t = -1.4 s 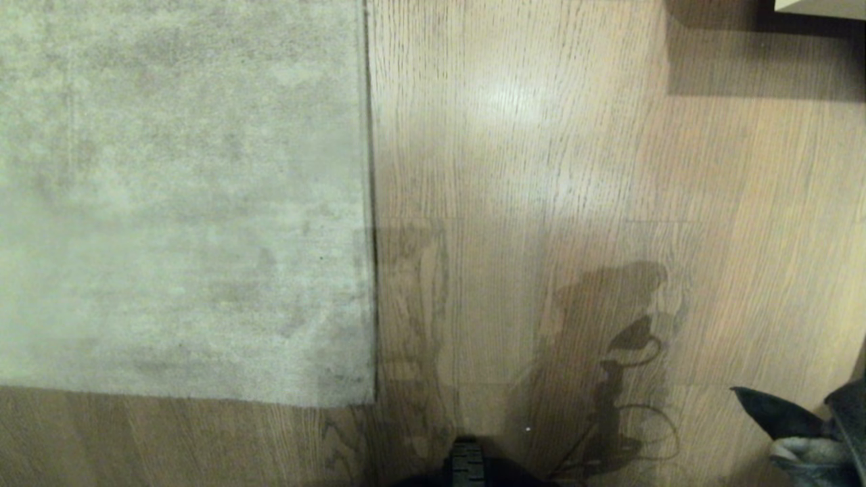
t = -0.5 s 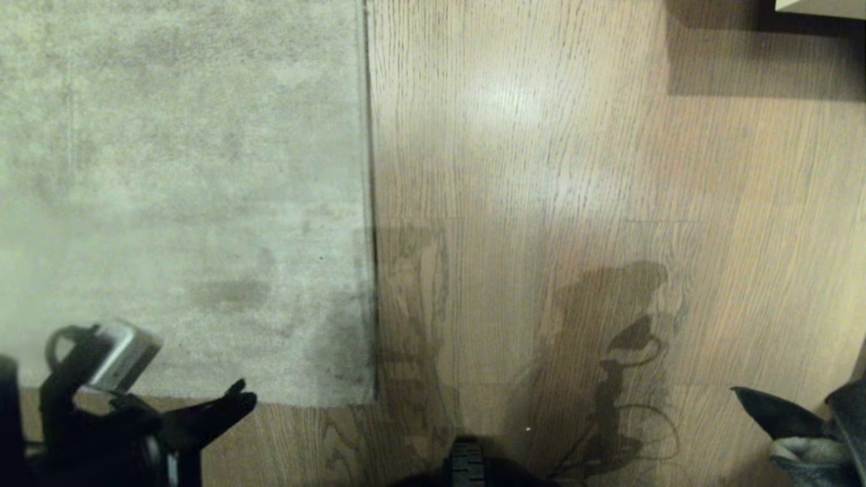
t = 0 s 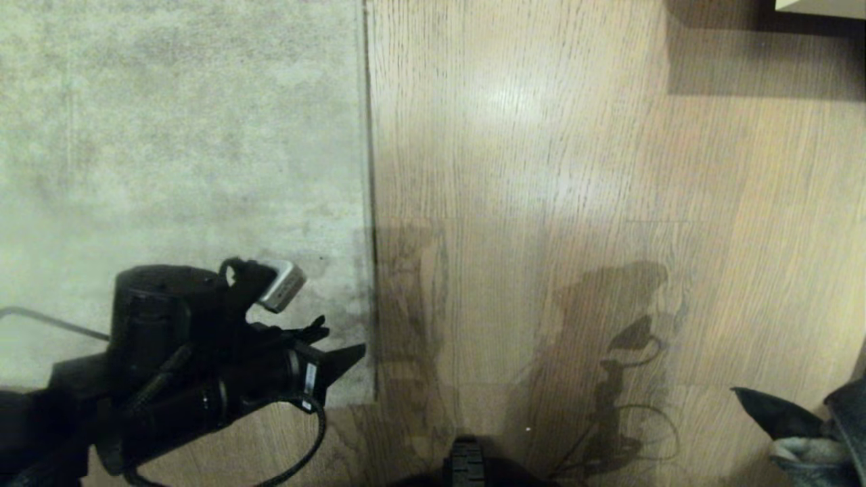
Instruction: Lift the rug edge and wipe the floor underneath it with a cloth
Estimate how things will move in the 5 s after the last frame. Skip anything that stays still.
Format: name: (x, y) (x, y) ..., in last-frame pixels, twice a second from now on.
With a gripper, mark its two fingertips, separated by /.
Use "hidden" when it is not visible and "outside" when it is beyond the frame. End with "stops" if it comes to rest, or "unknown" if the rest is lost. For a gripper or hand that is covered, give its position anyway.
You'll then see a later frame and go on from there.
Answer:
robot's left gripper: (332, 335)/(369, 351) (298, 344)/(355, 367) (299, 321)/(358, 350) (275, 297)/(331, 336) (293, 272)/(350, 311) (312, 247)/(363, 290) (340, 250)/(386, 293) (350, 245)/(388, 293) (351, 244)/(385, 295) (339, 239)/(374, 290) (318, 231)/(359, 277)

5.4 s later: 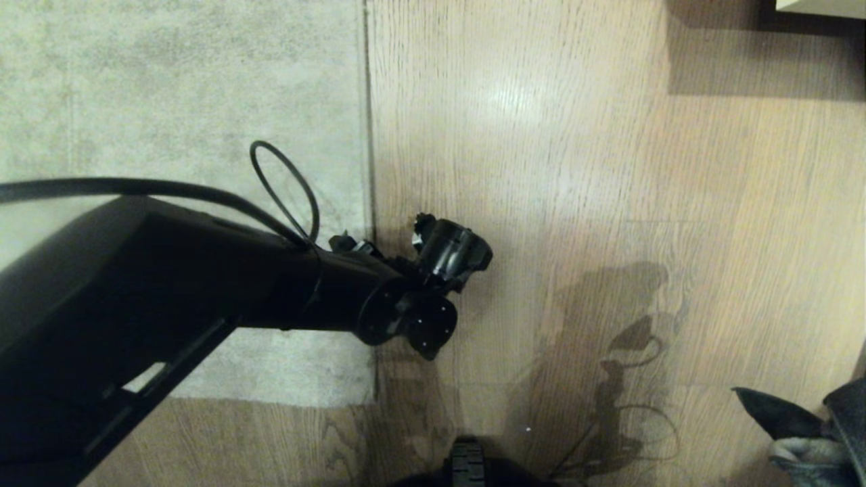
light grey rug: (185, 199) (185, 199) (185, 199) (185, 199) (185, 199) (185, 199) (184, 200) (181, 201) (174, 197) (169, 193) (167, 191)
robot's left gripper: (340, 240)/(381, 282) (348, 271)/(392, 307) (340, 285)/(379, 321) (340, 284)/(380, 316) (350, 281)/(392, 310) (347, 284)/(388, 313) (318, 289)/(359, 319) (286, 287)/(332, 319) (246, 289)/(298, 323) (229, 296)/(284, 332) (222, 298)/(279, 335)

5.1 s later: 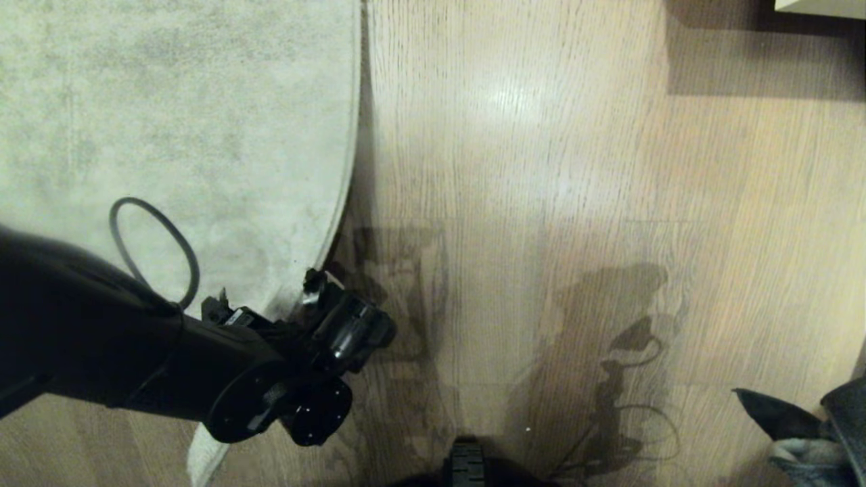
robot's left gripper: (218, 301)/(277, 337) (218, 324)/(282, 349) (217, 329)/(280, 355) (223, 329)/(287, 356) (235, 333)/(285, 354) (253, 351)/(258, 353) (247, 355)/(252, 357) (232, 345)/(238, 347) (241, 341)/(247, 343) (222, 354)/(229, 356) (218, 361)/(225, 363)

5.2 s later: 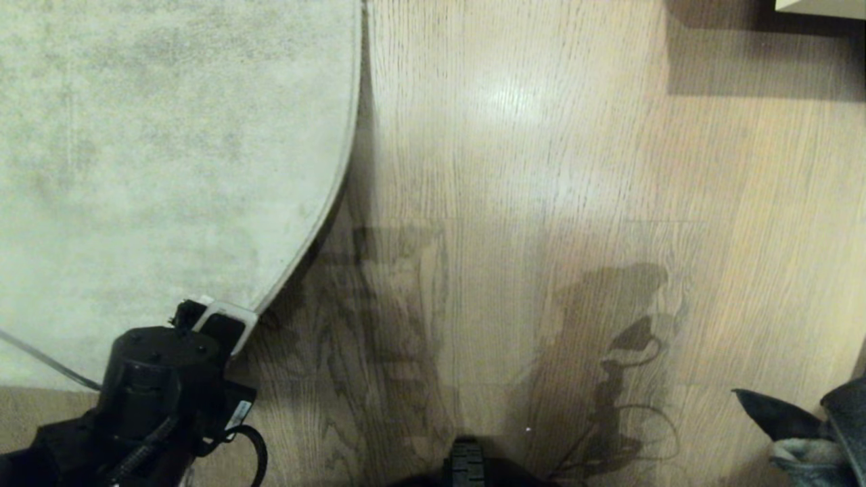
robot's left gripper: (223, 359)/(229, 362) (214, 345)/(219, 348) (208, 319)/(213, 323) (200, 296)/(205, 300) (198, 295)/(203, 299) (198, 302)/(203, 306) (197, 304)/(202, 308) (196, 304)/(201, 308) (196, 308)/(201, 312) stops

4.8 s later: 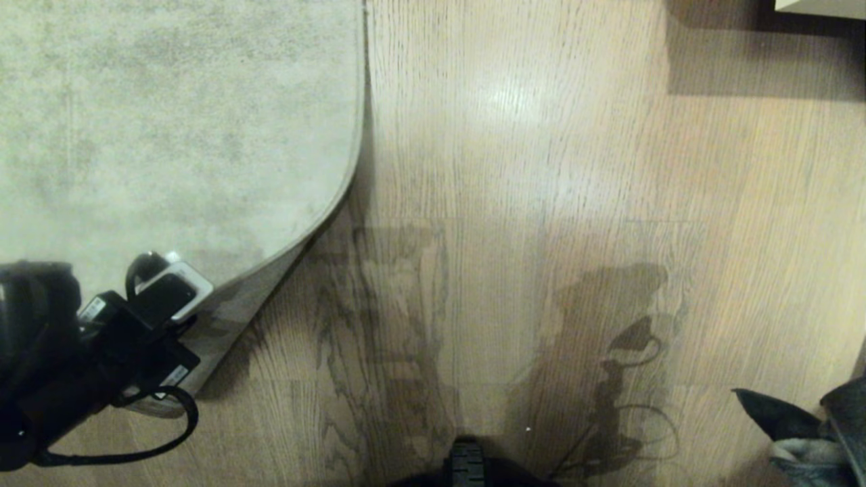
robot's left gripper: (196, 312)/(201, 317) (195, 316)/(200, 320) (196, 317)/(201, 321) (196, 317)/(201, 321) (195, 323)/(200, 327) (200, 324)/(205, 328) (204, 322)/(209, 326) (203, 320)/(208, 323) (208, 324)/(214, 327) stops

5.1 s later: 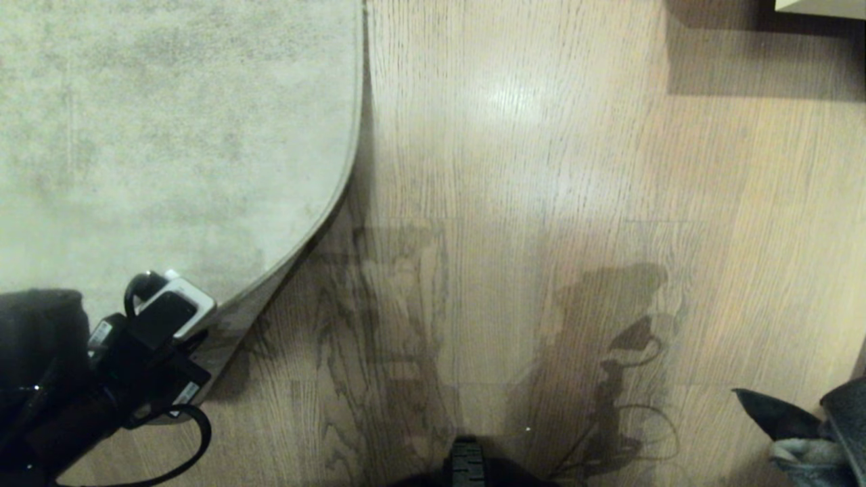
light grey rug: (160, 181) (160, 181) (160, 181) (169, 185) (174, 189) (179, 193) (181, 191) (186, 184) (190, 177) stops
robot's left gripper: (207, 328)/(213, 332) (208, 328)/(213, 332) (208, 329)/(213, 333) (208, 332)/(213, 336) (207, 332)/(213, 336) (206, 333)/(212, 336) (205, 323)/(210, 327) (192, 287)/(198, 290) (208, 246)/(214, 249) stops

